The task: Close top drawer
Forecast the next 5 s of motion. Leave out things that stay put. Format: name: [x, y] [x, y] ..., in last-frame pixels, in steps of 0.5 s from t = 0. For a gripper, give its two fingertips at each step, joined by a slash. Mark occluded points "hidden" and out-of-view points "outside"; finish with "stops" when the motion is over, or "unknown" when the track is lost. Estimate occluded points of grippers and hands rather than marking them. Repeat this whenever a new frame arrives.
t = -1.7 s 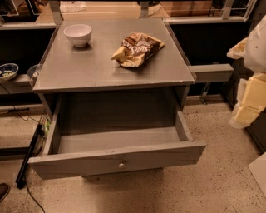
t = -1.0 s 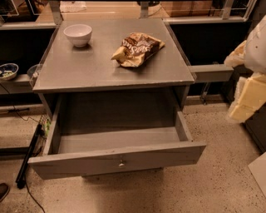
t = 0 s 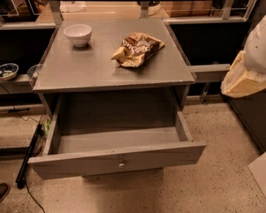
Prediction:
white robot gripper with yellow fingers: [222, 88]/[223, 92] [214, 105]/[215, 109] [206, 122]/[208, 126] [199, 135]/[201, 140] [194, 142]/[196, 146] [192, 157]/[193, 161] [190, 169]/[191, 173] [187, 174]/[188, 177] [183, 166]/[185, 169] [179, 158]/[180, 162] [174, 153]/[176, 156]

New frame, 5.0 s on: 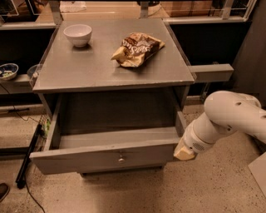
grey wooden top drawer: [118, 128] [117, 124] [117, 119] [117, 116] [117, 116] [117, 113] [116, 110] [116, 105] [116, 105] [115, 103] [115, 101]
white robot gripper with yellow fingers: [174, 153]/[176, 156] [171, 148]/[172, 151] [167, 143]/[168, 146] [164, 139]/[165, 143] [164, 139]/[165, 142] [163, 135]/[164, 138] [162, 130]/[163, 133] [159, 126]/[160, 129] [159, 125]/[160, 128] [158, 121]/[159, 124] [157, 116]/[157, 119]

